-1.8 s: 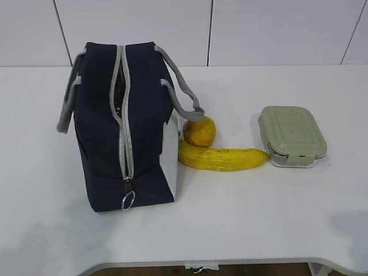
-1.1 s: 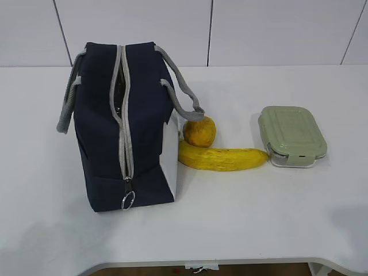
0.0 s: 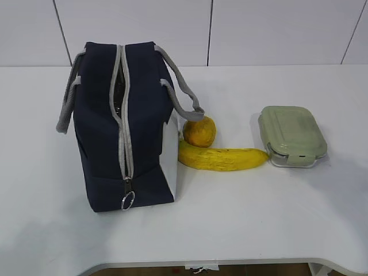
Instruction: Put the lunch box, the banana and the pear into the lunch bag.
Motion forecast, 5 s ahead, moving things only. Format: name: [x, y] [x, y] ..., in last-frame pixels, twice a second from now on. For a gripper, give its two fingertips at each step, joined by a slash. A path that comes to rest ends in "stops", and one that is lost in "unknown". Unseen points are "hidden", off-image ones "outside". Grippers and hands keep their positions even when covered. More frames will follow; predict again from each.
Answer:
robot's right gripper: outside outside outside [346, 119]/[355, 134] [342, 112]/[350, 127] [325, 116]/[336, 135] [309, 122]/[319, 140] [300, 129]/[309, 147] [300, 128]/[307, 141] stops

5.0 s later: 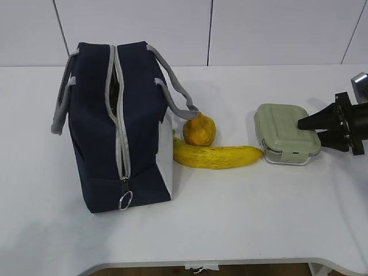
green-lidded lunch box: [287, 134] [300, 120] [311, 99] [298, 67] [256, 50] [205, 37] [174, 50] [143, 63] [121, 78] [129, 99] [125, 115]
robot's left gripper: outside outside outside outside outside/[17, 85] [57, 92]/[72, 76] [79, 106]/[86, 100] [83, 107]/[83, 106] [82, 113]/[82, 113] [83, 110]/[83, 110] [85, 106]/[85, 106]
robot's right gripper: [301, 129]/[307, 142] [311, 119]/[319, 132] [328, 91]/[337, 105] [328, 53]/[334, 71] [273, 39]/[278, 59] [219, 7]/[224, 31] outside/[187, 20] [162, 16]/[173, 38] [150, 60]/[164, 75] [153, 76]/[169, 86] [128, 111]/[145, 119]

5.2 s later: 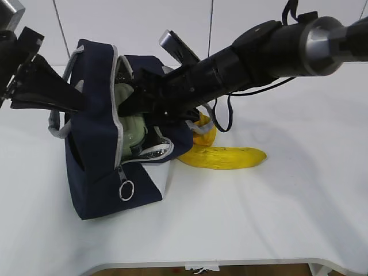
navy lunch bag: [121, 131] [117, 137] [117, 138] [117, 138] [118, 135] [116, 137] [114, 138] [112, 138] [109, 138] stops
green-lidded lunch box: [121, 121] [116, 132] [115, 135] [115, 139] [118, 146] [116, 146] [114, 147] [113, 147] stops
robot's left gripper: [85, 106]/[85, 106] [83, 110]/[83, 110] [82, 116]/[82, 116] [81, 120]/[81, 120] [78, 125]/[78, 125] [72, 135]/[72, 135] [65, 143]/[65, 143] [62, 146]/[62, 146] [54, 153]/[54, 153] stops
robot's right gripper: [123, 111]/[138, 120] [121, 127]/[135, 136] [121, 130]/[136, 139] [121, 126]/[143, 137] [132, 108]/[156, 111] [166, 85]/[190, 80] [217, 89]/[240, 77] [225, 95]/[247, 80] [213, 116]/[220, 93] [211, 149]/[219, 128] [213, 163]/[222, 144]

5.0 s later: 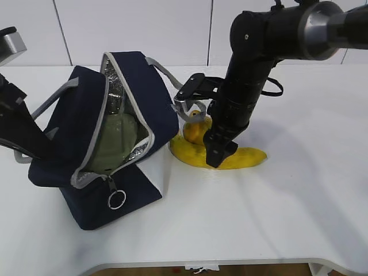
navy lunch bag: [108, 139] [108, 140] [108, 140] [108, 140] [106, 138] [106, 138] [106, 138] [106, 138] [107, 138] [111, 136] [114, 135]
yellow banana: [217, 156] [218, 157] [219, 158] [220, 160] [219, 153] [220, 129] [244, 97] [267, 66] [250, 50] [171, 43] [135, 54]
yellow pear: [200, 131] [200, 132] [200, 132] [202, 132] [210, 129] stops
robot's left gripper: [52, 154]/[52, 154] [52, 155]/[52, 155] [52, 155]/[52, 155] [52, 155]/[52, 155] [52, 155]/[52, 155] [52, 155]/[52, 155] [52, 155]/[52, 155] [52, 155]/[52, 155] [52, 155]/[52, 155] [62, 146]/[62, 146] [77, 131]/[77, 131]
robot's right gripper: [213, 163]/[222, 144] [216, 173]/[225, 154] [217, 174]/[225, 155] [220, 171]/[225, 159] [216, 160]/[220, 152] [213, 140]/[219, 132] [234, 106]/[241, 97] [269, 71]/[279, 60] [251, 63]/[262, 56] [163, 39]/[178, 43] [111, 48]/[124, 56]

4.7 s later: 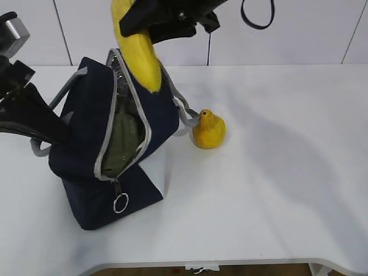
yellow banana: [136, 40] [134, 65] [133, 89] [132, 109] hidden hidden hidden hidden hidden hidden hidden
robot's left gripper: [69, 140]/[69, 140] [80, 125]/[80, 125] [78, 114]/[78, 114] [80, 105]/[80, 105] [80, 106]/[80, 106] [78, 108]/[78, 108] [77, 110]/[77, 110] [77, 110]/[77, 110] stops
robot's right gripper: [130, 30]/[143, 38] [99, 69]/[111, 75] [124, 105]/[135, 106] [120, 109]/[137, 109] [134, 85]/[158, 80] [185, 73]/[213, 66] [202, 93]/[230, 86] [198, 111]/[224, 105] [202, 120]/[227, 112] [199, 123]/[222, 117] [207, 121]/[219, 117]

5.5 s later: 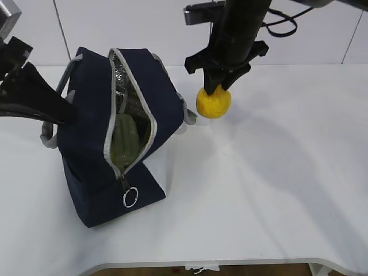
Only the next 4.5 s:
navy lunch bag: [114, 132] [114, 133] [113, 133] [114, 133] [115, 132] [115, 132] [115, 131] [115, 130] [122, 126] [150, 119]
green-lidded lunch box: [117, 147] [117, 147] [117, 147] [117, 147] [117, 147] [118, 148] [118, 148] [118, 148] [124, 147] [150, 144]
yellow pear: [213, 100] [171, 76] [129, 52] [130, 87] [133, 90] [138, 121] [139, 122] [139, 122] [143, 122] [167, 122]
robot's left gripper: [74, 117]/[74, 117] [70, 124]/[70, 124] [71, 123]/[71, 123] [72, 122]/[72, 122] [74, 119]/[74, 119] [74, 119]/[74, 119] [74, 119]/[74, 119] [74, 119]/[74, 119] [82, 107]/[82, 107] [111, 104]/[111, 104]
robot's right gripper: [210, 94]/[222, 91] [172, 34]/[185, 35] [139, 34]/[152, 39] [134, 71]/[147, 73] [136, 75]/[149, 76] [131, 69]/[155, 73] [152, 56]/[177, 55] [156, 80]/[177, 78] [173, 78]/[173, 78] [205, 62]/[205, 62]

